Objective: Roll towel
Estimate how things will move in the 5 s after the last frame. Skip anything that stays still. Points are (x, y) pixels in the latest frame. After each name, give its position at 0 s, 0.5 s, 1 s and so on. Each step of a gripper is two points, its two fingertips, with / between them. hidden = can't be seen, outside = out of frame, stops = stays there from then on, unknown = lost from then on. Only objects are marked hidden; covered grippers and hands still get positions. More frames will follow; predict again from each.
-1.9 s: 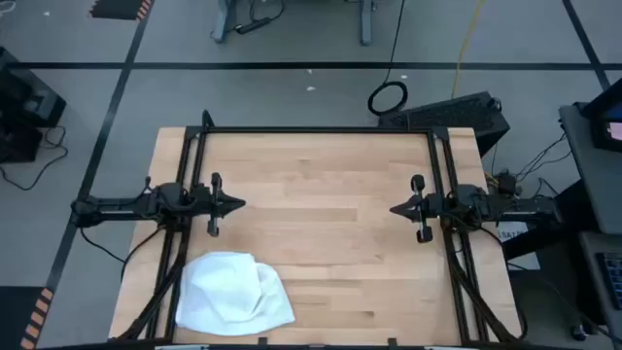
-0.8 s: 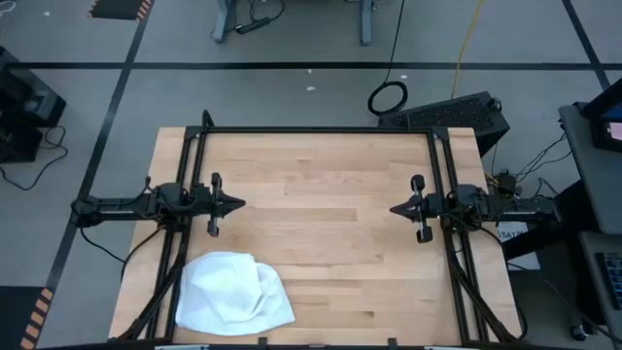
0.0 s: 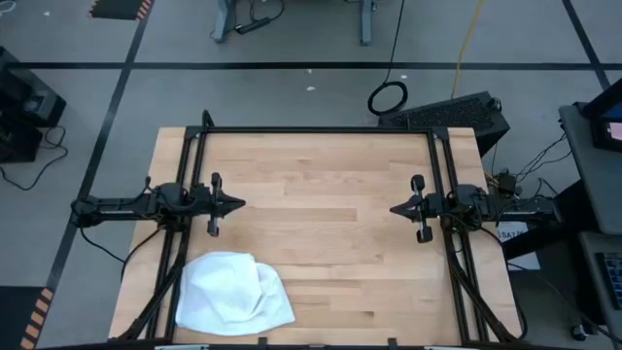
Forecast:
robot's left gripper: (246, 203)/(246, 205) (246, 203)/(246, 205) (246, 203)/(246, 205) (246, 203)/(246, 205) (246, 202)/(245, 204) (232, 186)/(232, 188) (226, 170)/(226, 172) (251, 189)/(252, 191) (258, 199)/(258, 201) (249, 227)/(250, 235) (248, 250)/(248, 263)
robot's right gripper: (390, 210)/(390, 210) (390, 210)/(390, 210) (390, 210)/(390, 210) (390, 210)/(390, 210) (390, 210)/(390, 210) (390, 210)/(390, 210) (389, 210)/(389, 210) (394, 199)/(394, 199) (396, 187)/(396, 187) (366, 206)/(366, 206) (356, 214)/(356, 214)

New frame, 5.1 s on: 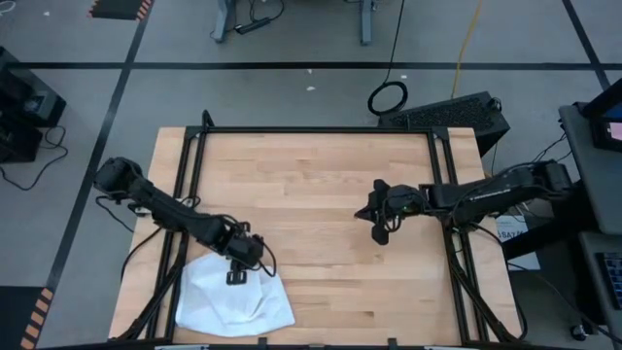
white towel: (232, 295) (232, 295) (263, 269) (280, 253) (278, 253) (280, 254) (285, 256) (289, 258) (289, 260) stops
robot's left gripper: (250, 256)/(250, 263) (252, 258)/(252, 258) (280, 235)/(280, 235) (269, 250)/(269, 250) (267, 250)/(267, 250) (270, 248)/(270, 249) (276, 230)/(276, 240) (273, 204)/(277, 216) (286, 212)/(287, 224) (296, 220)/(294, 229) (298, 231)/(298, 232)
robot's right gripper: (354, 216)/(354, 216) (352, 231)/(352, 231) (344, 218)/(344, 218) (325, 230)/(326, 227) (301, 227)/(303, 217) (298, 220)/(298, 219) (305, 219)/(305, 219) (314, 228)/(314, 228) (316, 245)/(316, 245) (312, 249)/(312, 249) (313, 249)/(313, 249)

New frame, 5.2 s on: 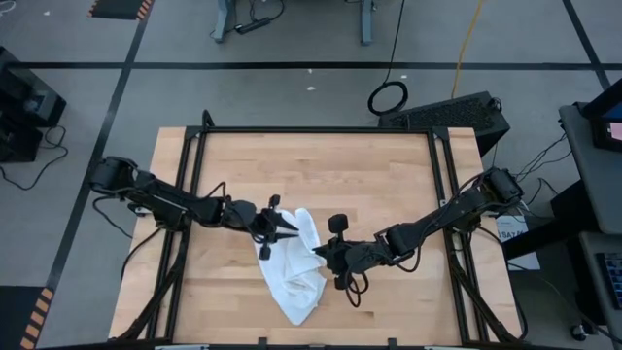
white towel: (291, 263) (291, 263) (291, 264) (291, 264) (292, 261) (295, 254) (298, 254) (298, 256) (298, 257) (299, 254) (300, 252)
robot's left gripper: (299, 231)/(298, 237) (305, 240)/(305, 241) (298, 240)/(298, 240) (289, 249)/(289, 249) (290, 227)/(290, 227) (294, 201)/(294, 201) (295, 207)/(295, 207) (297, 224)/(297, 224) (300, 222)/(300, 222) (299, 214)/(299, 216) (300, 221)/(301, 236)
robot's right gripper: (313, 249)/(313, 249) (312, 242)/(312, 241) (333, 251)/(335, 238) (325, 269)/(325, 258) (322, 258)/(322, 257) (319, 243)/(319, 243) (339, 266)/(339, 258) (321, 246)/(323, 235) (309, 245)/(312, 230) (314, 221)/(314, 220) (333, 201)/(333, 201)

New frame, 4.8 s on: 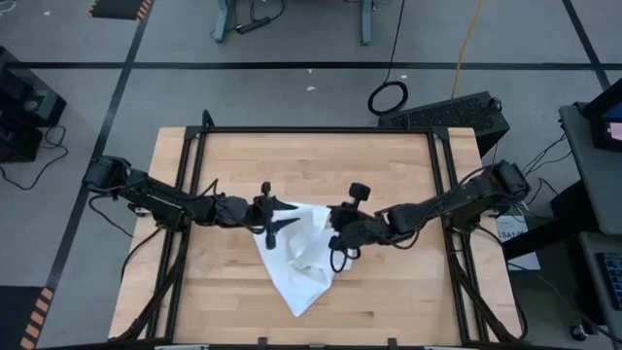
white towel: (300, 252) (300, 252) (302, 249) (296, 236) stops
robot's left gripper: (298, 210)/(300, 221) (304, 232)/(305, 248) (310, 236)/(310, 239) (281, 181)/(281, 181) (286, 190)/(287, 194) (272, 202)/(275, 217) (284, 223)/(282, 237) (304, 230)/(301, 239) (303, 228)/(299, 235) (306, 228)/(306, 228) (309, 231)/(309, 232)
robot's right gripper: (328, 206)/(328, 206) (334, 200)/(334, 200) (336, 193)/(336, 193) (340, 195)/(340, 195) (330, 211)/(330, 211) (331, 207)/(331, 207) (331, 204)/(331, 204) (333, 204)/(333, 203) (333, 204)/(333, 204) (333, 208)/(333, 208) (327, 215)/(327, 215)

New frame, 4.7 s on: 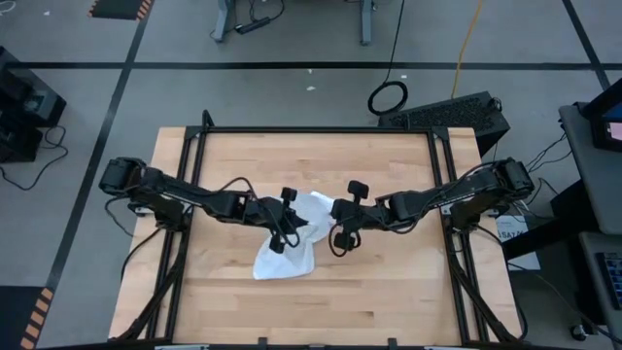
robot's left gripper: (307, 223)/(307, 224) (313, 232)/(313, 233) (313, 233)/(313, 234) (313, 235)/(313, 235) (314, 234)/(314, 235) (315, 237)/(315, 237) (315, 238)/(315, 238) (316, 238)/(316, 239) (317, 236)/(316, 237) (314, 239)/(314, 240) (315, 248)/(314, 248)
robot's right gripper: (330, 213)/(330, 213) (326, 217)/(326, 217) (328, 238)/(330, 228) (335, 259)/(337, 245) (328, 246)/(331, 240) (326, 246)/(329, 239) (328, 253)/(332, 241) (327, 256)/(330, 245) (325, 249)/(327, 241) (326, 242)/(326, 241) (322, 242)/(323, 242)

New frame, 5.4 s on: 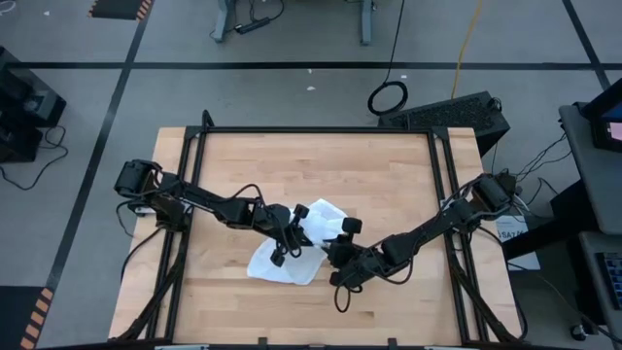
robot's left gripper: (313, 245)/(312, 245) (313, 243)/(313, 244) (315, 243)/(315, 243) (310, 241)/(306, 250) (315, 244)/(312, 249) (313, 244)/(310, 251) (303, 242)/(298, 256) (307, 248)/(303, 257) (319, 253)/(315, 258) (315, 245)/(312, 251) (320, 254)/(318, 259)
robot's right gripper: (322, 246)/(324, 240) (322, 252)/(324, 238) (322, 240)/(322, 239) (324, 244)/(324, 244) (323, 243)/(323, 243) (323, 246)/(323, 246) (323, 247)/(323, 247) (323, 252)/(323, 252) stops

